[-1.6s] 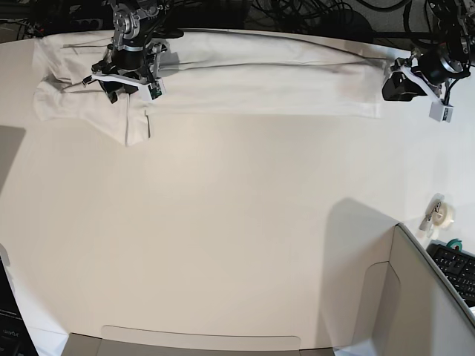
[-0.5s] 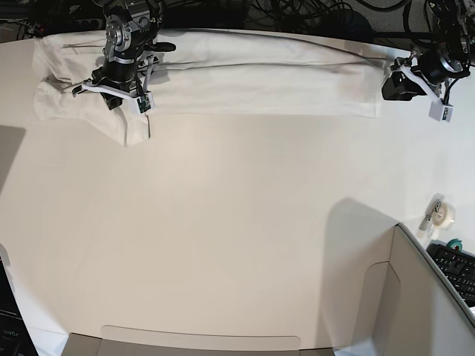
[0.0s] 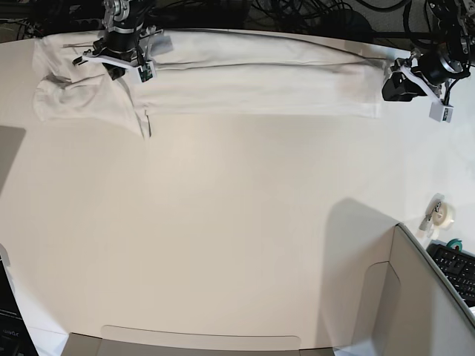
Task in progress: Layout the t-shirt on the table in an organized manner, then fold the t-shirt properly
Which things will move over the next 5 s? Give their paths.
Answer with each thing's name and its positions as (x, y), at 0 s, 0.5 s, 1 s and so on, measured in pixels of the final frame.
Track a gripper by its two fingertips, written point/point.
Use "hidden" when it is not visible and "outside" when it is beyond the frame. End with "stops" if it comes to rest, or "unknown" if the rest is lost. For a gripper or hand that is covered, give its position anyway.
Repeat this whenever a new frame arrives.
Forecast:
left gripper: (114, 80)/(118, 78) (137, 74)/(141, 72) (156, 67)/(159, 65) (156, 53)/(159, 51) (155, 39)/(159, 37) (154, 41)/(162, 34) (155, 53)/(170, 41) (173, 75)/(187, 63) (178, 78)/(191, 65) (178, 78)/(191, 65) (182, 78)/(195, 65)
right gripper: (383, 93)/(385, 99) (383, 96)/(386, 103) (384, 99)/(386, 105) (384, 99)/(386, 105) (384, 99)/(386, 105) (381, 99)/(383, 105) (379, 97)/(382, 104) (389, 88)/(390, 98) (392, 83)/(386, 101) (390, 83)/(379, 108) (376, 84)/(369, 103)

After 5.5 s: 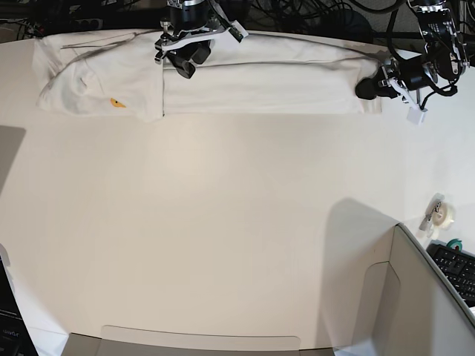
white t-shirt: (202, 75) (202, 79) (202, 79) (202, 77) (202, 77) (202, 77) (202, 77) (201, 78) (191, 80) (165, 77) (160, 77)
left gripper: (189, 78)/(200, 64) (180, 92)/(191, 76) (165, 99)/(180, 86) (161, 111)/(177, 100) (157, 107)/(173, 97) (152, 104)/(168, 95) (141, 107)/(161, 98) (106, 101)/(130, 97) (50, 106)/(71, 108) (0, 88)/(17, 93) (0, 65)/(0, 68)
right gripper: (358, 87)/(358, 96) (355, 104)/(356, 111) (354, 104)/(355, 111) (355, 99)/(356, 106) (355, 99)/(356, 106) (354, 99)/(356, 106) (354, 99)/(355, 106) (350, 101)/(352, 108) (318, 108)/(319, 116) (223, 98)/(224, 105) (198, 99)/(200, 105)

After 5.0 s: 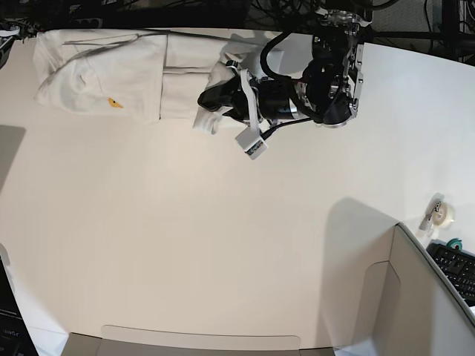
white t-shirt: (160, 77) (157, 77) (155, 77) (153, 76) (153, 76) (152, 76) (152, 76) (152, 76) (151, 77) (146, 76) (145, 76)
left gripper: (0, 65)/(0, 68) (0, 63)/(0, 64) (0, 60)/(0, 60) (0, 59)/(1, 58) (1, 64)/(4, 65) (2, 69)/(7, 71) (22, 72)/(27, 74) (56, 76)/(57, 83) (57, 82)/(57, 91) (48, 76)/(47, 84) (47, 81)/(46, 89)
right gripper: (198, 99)/(200, 105) (187, 94)/(194, 105) (176, 89)/(188, 105) (175, 85)/(190, 104) (215, 86)/(224, 98) (255, 86)/(258, 92) (266, 88)/(267, 94) stops

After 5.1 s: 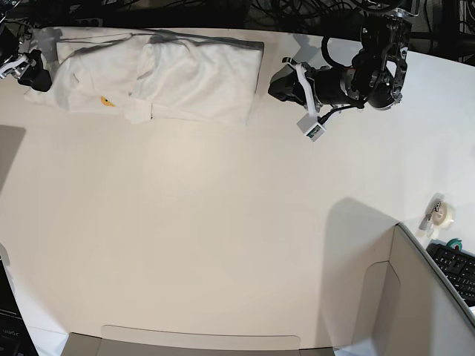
white t-shirt: (145, 76) (147, 75) (149, 75) (153, 76) (165, 79) (205, 86) (203, 89) (214, 94) (220, 98) (228, 102) (230, 101)
left gripper: (47, 82)/(46, 90) (51, 79)/(49, 88) (54, 76)/(52, 85) (60, 76)/(57, 85) (76, 92)/(73, 99) (176, 116)/(173, 122) (206, 126)/(202, 132) (242, 126)/(239, 132) (254, 127)/(251, 133) (263, 125)/(260, 131) (276, 123)/(265, 138)
right gripper: (268, 89)/(269, 94) (271, 88)/(272, 94) (274, 88)/(275, 93) (278, 87)/(279, 92) (286, 84)/(289, 89) (278, 99)/(280, 104) (263, 99)/(265, 104) (263, 99)/(265, 104) (269, 111)/(271, 116) (282, 131)/(284, 136) (288, 139)/(290, 144)

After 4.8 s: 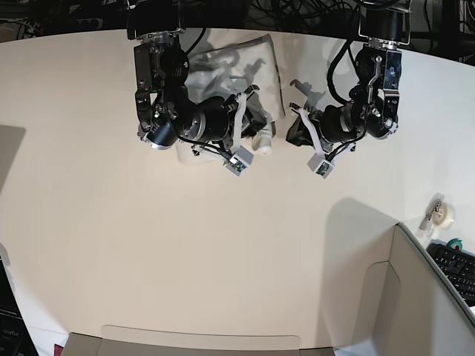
left gripper: (266, 122)/(262, 129) (291, 125)/(269, 151) (215, 154)/(211, 159) (238, 119)/(234, 125) (263, 116)/(259, 122) (258, 115)/(254, 121) (244, 129)/(240, 134) (201, 162)/(197, 168) (206, 168)/(202, 173) (211, 166)/(207, 171) (211, 164)/(207, 169)
right gripper: (286, 137)/(288, 142) (290, 142)/(292, 148) (297, 143)/(299, 148) (297, 143)/(299, 148) (296, 144)/(298, 149) (296, 144)/(298, 149) (317, 144)/(320, 149) (329, 142)/(332, 147) (275, 100)/(277, 105) (278, 126)/(281, 132) (269, 113)/(271, 119)

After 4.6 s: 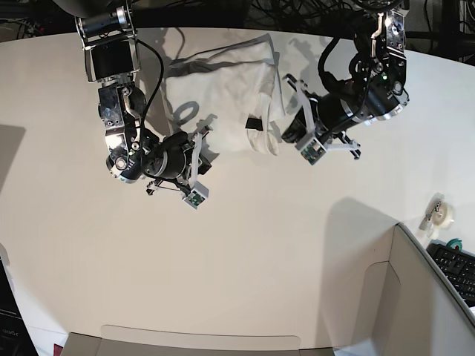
white t-shirt: (224, 99) (223, 99) (223, 100) (220, 107) (213, 121) (207, 126) (203, 129) (204, 129) (205, 129) (212, 130) (223, 132)
left gripper: (211, 165)/(207, 171) (211, 163)/(207, 169) (211, 161)/(207, 167) (206, 158)/(202, 163) (178, 141)/(175, 146) (157, 120)/(154, 125) (170, 117)/(166, 123) (167, 153)/(164, 157) (192, 166)/(188, 170) (224, 165)/(220, 169) (252, 163)/(249, 168)
right gripper: (282, 136)/(285, 142) (265, 108)/(268, 114) (249, 80)/(251, 86) (238, 67)/(240, 73) (245, 105)/(247, 111) (248, 132)/(250, 138) (246, 151)/(248, 156) (260, 170)/(263, 175) (271, 138)/(273, 142) (276, 135)/(278, 140) (290, 137)/(292, 142)

